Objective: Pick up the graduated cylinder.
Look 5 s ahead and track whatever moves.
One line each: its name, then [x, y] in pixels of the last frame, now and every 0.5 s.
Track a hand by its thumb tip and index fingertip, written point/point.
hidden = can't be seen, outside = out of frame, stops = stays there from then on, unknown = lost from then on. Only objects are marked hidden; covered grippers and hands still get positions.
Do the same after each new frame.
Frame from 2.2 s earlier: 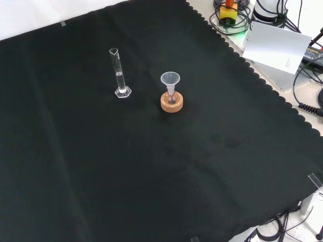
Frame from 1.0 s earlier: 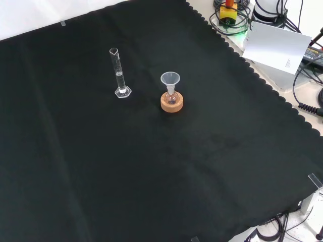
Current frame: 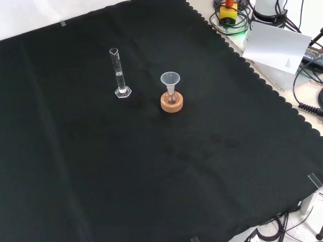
white and black robot hand: outside outside outside outside [125, 34]/[92, 33] [126, 39]/[93, 38] [128, 47]/[95, 46] [128, 55]/[96, 54] [130, 62]/[99, 64] [130, 66]/[100, 67] [130, 69]/[102, 70]

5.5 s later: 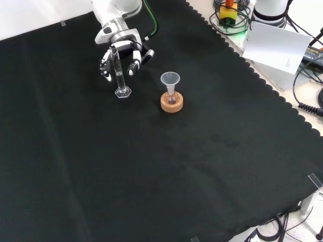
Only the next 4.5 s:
glass graduated cylinder: [119, 74] [119, 74] [119, 74] [119, 74] [119, 73] [120, 72] [120, 71] [119, 63] [121, 54] [126, 47]
white and black robot hand: [130, 73]/[103, 73] [129, 74]/[103, 75] [129, 75]/[104, 76] [127, 76]/[104, 77] [126, 74]/[106, 76] [125, 73]/[109, 74] [125, 72]/[112, 72] [125, 66]/[112, 64] [127, 58]/[113, 57] [133, 51]/[121, 51]

